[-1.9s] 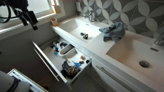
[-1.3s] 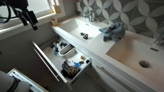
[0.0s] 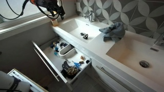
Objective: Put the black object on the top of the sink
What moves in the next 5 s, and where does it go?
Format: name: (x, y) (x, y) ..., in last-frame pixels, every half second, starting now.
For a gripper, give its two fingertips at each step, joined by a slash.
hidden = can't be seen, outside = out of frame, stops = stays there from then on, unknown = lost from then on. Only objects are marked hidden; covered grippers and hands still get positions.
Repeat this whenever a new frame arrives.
gripper: (63, 19)/(55, 17) (71, 20)/(63, 19) (72, 21)/(64, 19) (75, 24)/(67, 21) (82, 27)/(75, 24) (85, 30)/(79, 28) (87, 33)/(82, 31) (87, 35)/(82, 32) (86, 36)/(83, 34) (87, 35)/(84, 34) (87, 35)/(85, 34)

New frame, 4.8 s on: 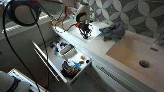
black hair claw clip: (86, 37) (86, 36) (87, 34) (91, 27) (93, 21) (93, 20) (94, 20) (96, 21) (97, 21) (98, 22) (99, 22)
gripper: (87, 35)/(85, 34) (86, 35)/(85, 34) (87, 33)/(86, 33) (92, 25)/(91, 25) (93, 19)/(92, 19) (92, 19)/(92, 18) (94, 19)/(93, 19) (95, 20)/(94, 19) (96, 20)/(96, 20) (99, 21)/(98, 21) (100, 23)/(97, 20)

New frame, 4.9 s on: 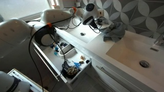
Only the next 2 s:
gripper: (100, 23)/(97, 20) (100, 23)/(95, 19) (101, 21)/(96, 18) (100, 21)/(93, 18) (97, 18)/(89, 16)

